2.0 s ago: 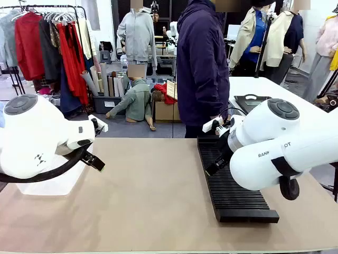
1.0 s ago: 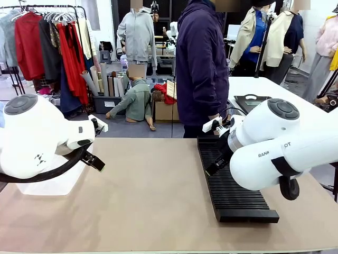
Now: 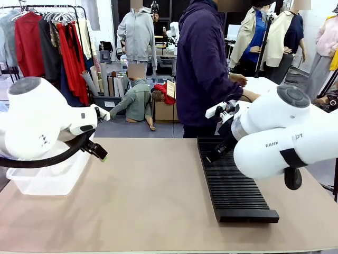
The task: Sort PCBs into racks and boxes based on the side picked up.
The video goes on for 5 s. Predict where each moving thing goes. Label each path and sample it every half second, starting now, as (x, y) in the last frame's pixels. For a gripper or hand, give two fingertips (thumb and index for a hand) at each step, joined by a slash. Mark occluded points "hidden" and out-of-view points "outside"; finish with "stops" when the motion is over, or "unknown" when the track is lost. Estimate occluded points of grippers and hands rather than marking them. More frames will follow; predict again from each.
black tray with handles: hidden hidden (243, 91) (220, 98) (180, 107) (155, 123) (154, 125) (157, 125) (156, 126) (154, 127) (153, 128)
large green circuit board: hidden hidden hidden (199, 101) (164, 107) (141, 121) (140, 124) (146, 118) (148, 117) stops
small green circuit board: hidden hidden hidden (221, 97) (195, 106) (173, 122) (172, 125) (175, 125) (173, 126) (171, 126) (170, 126)
hand on the left: (265, 99)/(267, 105) outside (242, 96)/(239, 102) (196, 98)/(195, 105) (143, 104)/(142, 110) (139, 111)/(125, 118) (151, 120)/(128, 124) (147, 115)/(136, 115) (147, 113)/(143, 111) (148, 110)/(151, 107) (148, 110)/(153, 106)
hand on the right: (247, 80)/(245, 85) outside (238, 80)/(235, 84) (232, 87)/(229, 91) (211, 102)/(215, 106) (191, 115)/(192, 123) (190, 117)/(191, 125) (194, 119)/(195, 127) (191, 118)/(193, 126) (189, 117)/(190, 125) (187, 117)/(189, 125)
robot's left gripper: (105, 159)/(87, 150) (98, 139)/(81, 135) (81, 109)/(73, 117) (46, 96)/(48, 112) (36, 96)/(40, 114) stops
robot's right gripper: (227, 148)/(210, 159) (231, 136)/(212, 141) (247, 119)/(233, 110) (276, 109)/(284, 92) (281, 119)/(293, 101) stops

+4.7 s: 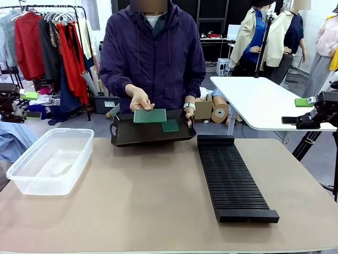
large green circuit board: (150, 116) (149, 118) (148, 120) (148, 121) (151, 125) (151, 126) (153, 126) (156, 127) (159, 127) (161, 128) (162, 129)
hand on the left: (148, 109)/(154, 105) (147, 111)/(153, 107) (146, 112)/(152, 108) (146, 113)/(152, 108) (149, 117)/(154, 113) (150, 118)/(155, 113) (153, 119)/(157, 114) (155, 119)/(160, 114) (158, 120)/(162, 115) stops
hand on the right: (187, 116)/(190, 125) (187, 117)/(189, 126) (187, 118)/(189, 127) (187, 118)/(190, 127) (190, 121)/(192, 130) stops
robot's right gripper: (282, 120)/(293, 103) (282, 120)/(293, 103) (277, 124)/(287, 107) (252, 132)/(260, 115) (231, 131)/(237, 115) (210, 134)/(213, 119) (195, 132)/(197, 116) (179, 130)/(180, 116) (172, 131)/(171, 117) (168, 132)/(167, 119) (166, 129)/(166, 123)

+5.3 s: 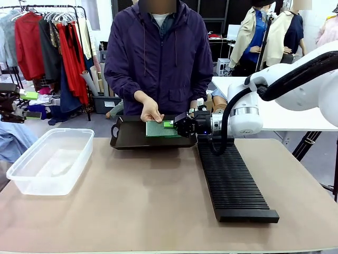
black tray with handles: (153, 132) (152, 132) (153, 132) (153, 132) (152, 132) (149, 130) (148, 131) (148, 130) (149, 129) stops
large green circuit board: (162, 129) (160, 129) (161, 129) (161, 129) (161, 129) (161, 129) (161, 129) (162, 127) (163, 126) (175, 121) (196, 111)
hand on the left: (160, 121)/(163, 116) (157, 122)/(161, 116) (158, 121)/(162, 115) (156, 119)/(159, 117) (122, 128)/(117, 131) (112, 128)/(107, 128) (110, 128)/(105, 129) (111, 126)/(107, 128) (113, 124)/(109, 126) stops
robot's right gripper: (165, 127)/(165, 125) (163, 126)/(163, 126) (164, 126)/(164, 125) (164, 126)/(164, 125) (164, 126)/(164, 125) (164, 126)/(164, 125) (164, 126)/(164, 125) (164, 126)/(164, 125) (164, 125)/(164, 125) (179, 117)/(179, 117) (201, 107)/(201, 107)

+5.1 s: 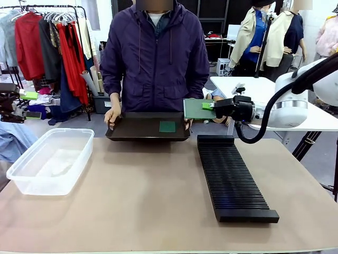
large green circuit board: (200, 109) (214, 115) (221, 119) (226, 127) (226, 133) (227, 141) (226, 143) stops
robot's right gripper: (204, 106)/(205, 106) (218, 111)/(218, 111) (224, 116)/(224, 116) (230, 124)/(230, 125) (230, 131)/(230, 131) (231, 138)/(231, 138) (230, 141)/(231, 141) stops

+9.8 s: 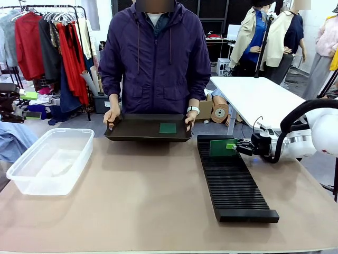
hand on the right: (186, 122)/(188, 130) (186, 122)/(188, 131) (187, 122)/(189, 130) (187, 122)/(189, 130) (187, 121)/(190, 129) (187, 119)/(191, 128) (186, 119)/(191, 127) (178, 121)/(187, 127) (171, 123)/(184, 127) (168, 123)/(181, 125) (170, 119)/(177, 123)
robot's right gripper: (227, 146)/(228, 146) (228, 146)/(228, 147) (229, 147)/(229, 147) (229, 148)/(229, 148) (229, 147)/(230, 149) (229, 145)/(234, 151) (230, 143)/(237, 152) (230, 144)/(237, 152) (230, 144)/(237, 152) (229, 142)/(237, 151) (229, 128)/(237, 135)

